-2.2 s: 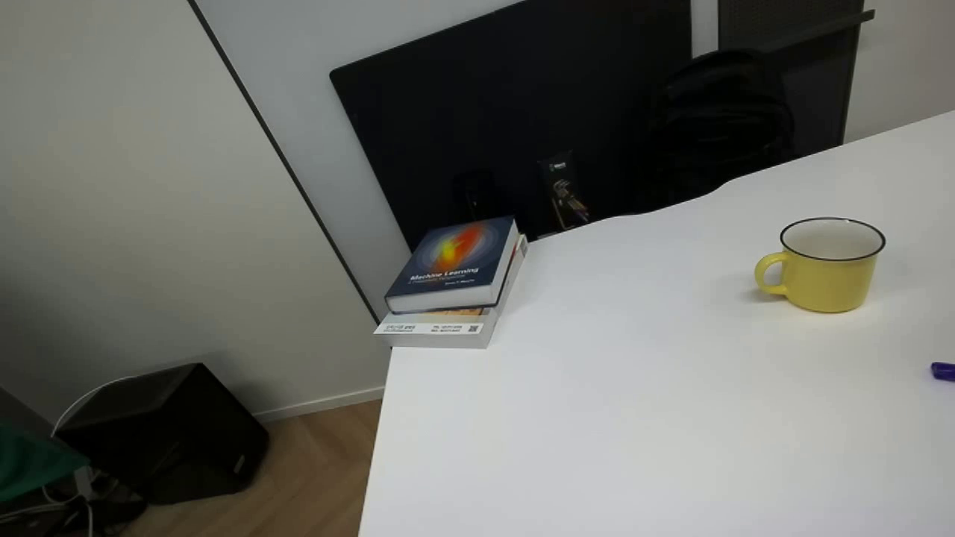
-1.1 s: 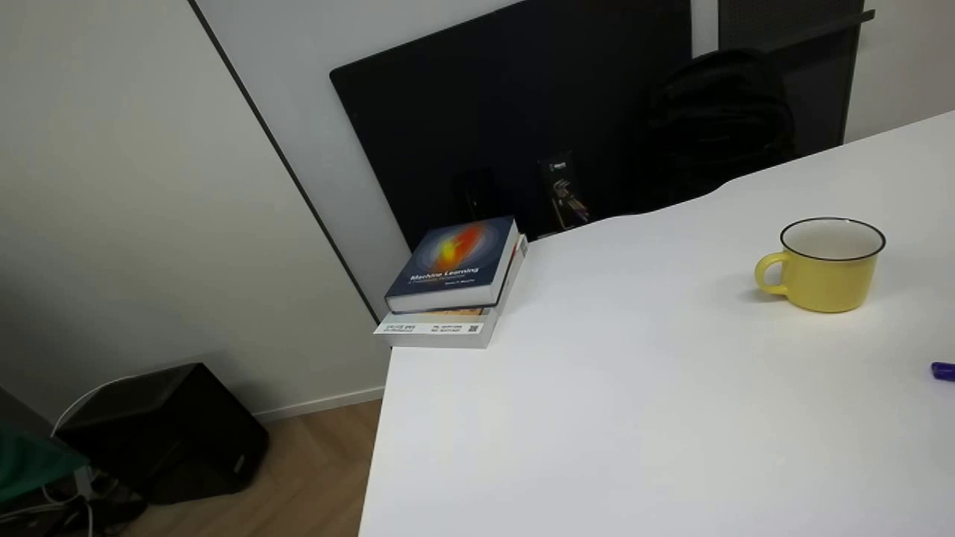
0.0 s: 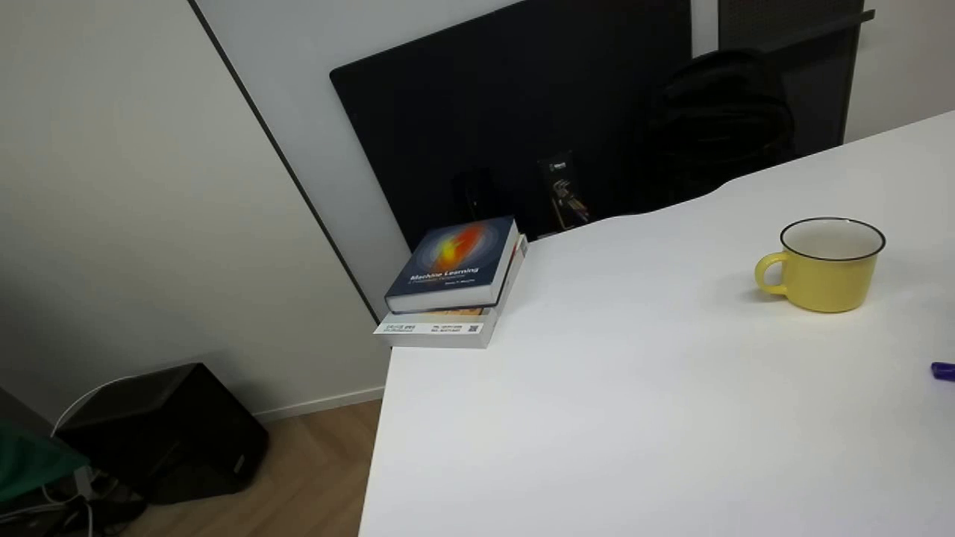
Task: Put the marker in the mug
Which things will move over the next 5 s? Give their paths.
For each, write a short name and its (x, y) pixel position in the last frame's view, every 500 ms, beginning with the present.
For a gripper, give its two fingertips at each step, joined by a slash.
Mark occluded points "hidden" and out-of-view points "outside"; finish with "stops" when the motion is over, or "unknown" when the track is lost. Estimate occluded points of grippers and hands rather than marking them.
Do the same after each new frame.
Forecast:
white marker with purple cap: (945, 371) (945, 371) (945, 371) (945, 371) (945, 371) (949, 353) (953, 323) (945, 284) (935, 243) (926, 203) (916, 201)

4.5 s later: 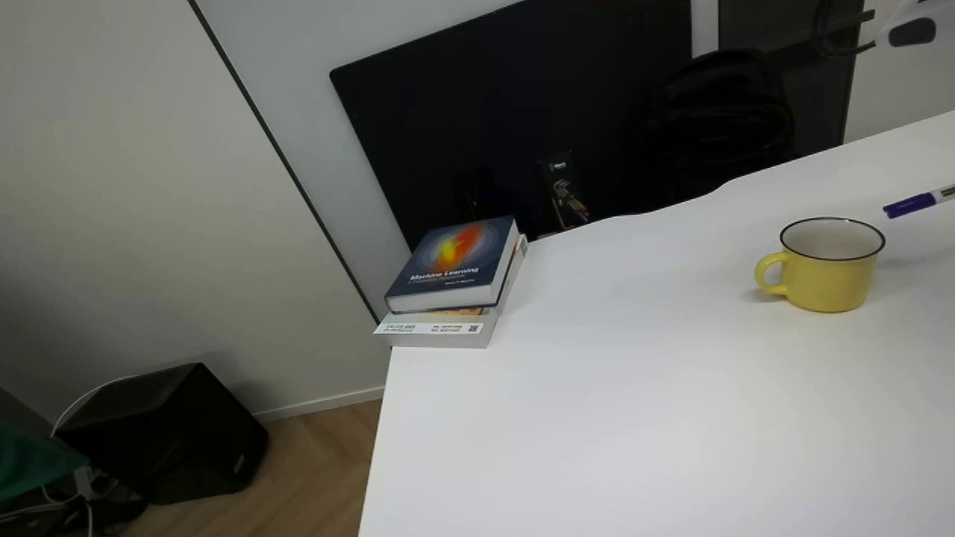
white marker with purple cap: (925, 200) (915, 201) (906, 203) (890, 221) (873, 237) (864, 251) stops
black robot gripper: outside outside (946, 172)/(953, 183) (923, 188)/(943, 200) (901, 205)/(921, 218) (884, 215)/(916, 235) (865, 201)/(948, 246) outside outside outside outside

